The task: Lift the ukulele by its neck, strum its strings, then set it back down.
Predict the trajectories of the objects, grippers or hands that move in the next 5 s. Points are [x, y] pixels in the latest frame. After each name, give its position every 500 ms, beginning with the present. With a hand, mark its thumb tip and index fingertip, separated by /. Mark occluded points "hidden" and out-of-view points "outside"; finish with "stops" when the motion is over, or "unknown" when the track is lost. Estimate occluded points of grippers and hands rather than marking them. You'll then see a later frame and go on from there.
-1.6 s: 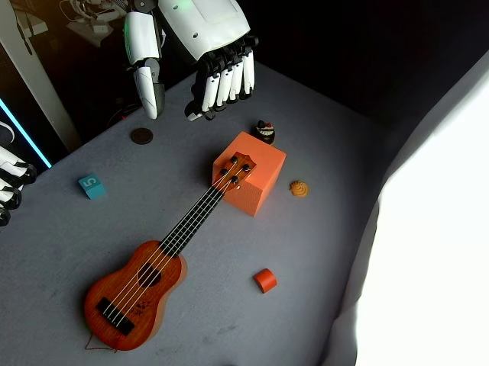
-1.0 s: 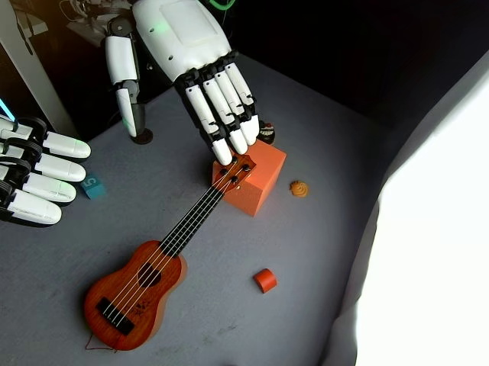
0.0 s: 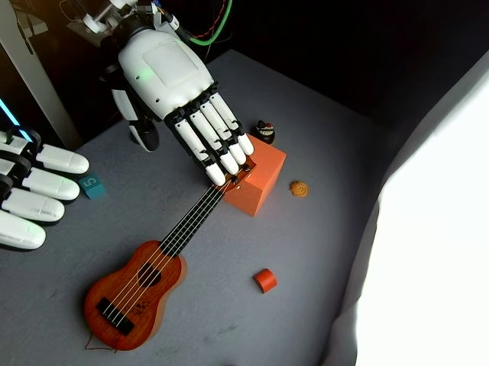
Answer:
brown wooden ukulele: [157, 267] [157, 267] [157, 267] [157, 267] [157, 267] [157, 267] [157, 267] [157, 266] [157, 266] [148, 267] [137, 264]
right robot hand: [151, 149]/[221, 184] [151, 171]/[216, 210] [151, 192]/[212, 237] [151, 213]/[208, 263] [159, 220]/[219, 267] [167, 226]/[230, 271] [172, 232]/[237, 273] [171, 232]/[226, 267] [170, 233]/[215, 262] [171, 226]/[199, 256] [172, 217]/[184, 249]
left robot hand: [4, 156]/[88, 165] [3, 171]/[76, 190] [1, 185]/[64, 215] [0, 200]/[52, 240] [2, 191]/[58, 233] [4, 181]/[65, 227] [6, 174]/[70, 221] [6, 176]/[70, 223] [6, 177]/[71, 224] [4, 185]/[67, 234] [1, 195]/[62, 245]

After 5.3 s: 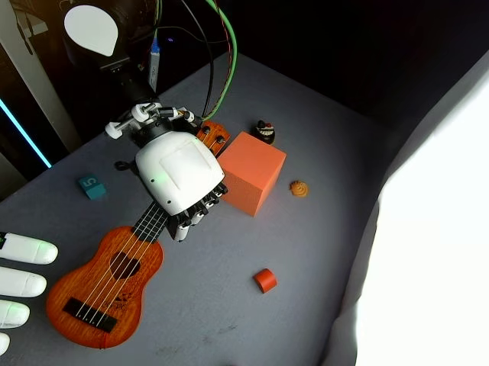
brown wooden ukulele: [129, 255] [132, 218] [116, 193] [101, 183] [93, 181] [92, 180] [91, 180] [94, 181] [85, 199] [81, 220] [89, 238]
right robot hand: [168, 204]/[178, 240] [170, 164]/[184, 207] [156, 140]/[170, 188] [145, 134]/[159, 181] [140, 132]/[154, 180] [139, 131]/[153, 179] [139, 131]/[152, 179] [140, 132]/[153, 181] [133, 153]/[144, 195] [127, 181]/[136, 215] [128, 202]/[140, 232]
left robot hand: [0, 210]/[57, 253] [0, 236]/[62, 255] [0, 198]/[75, 199] [9, 188]/[93, 179] [11, 193]/[96, 184] [10, 184]/[91, 173] [2, 156]/[79, 143] [0, 179]/[72, 174] [0, 220]/[51, 231] [0, 213]/[50, 229] [0, 204]/[50, 219]

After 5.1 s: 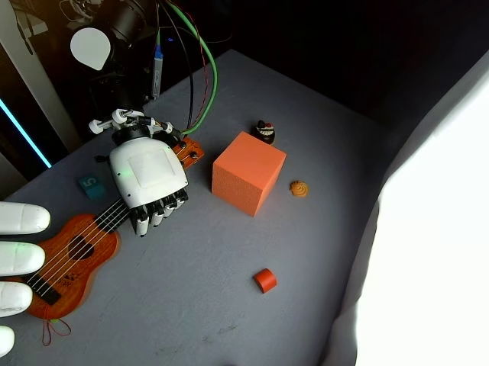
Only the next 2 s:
brown wooden ukulele: [92, 242] [105, 252] [111, 272] stops
right robot hand: [128, 206]/[141, 236] [122, 218]/[159, 239] [111, 233]/[176, 254] [109, 226]/[190, 261] [104, 220]/[192, 258]
left robot hand: [0, 202]/[50, 218] [0, 193]/[51, 209] stops

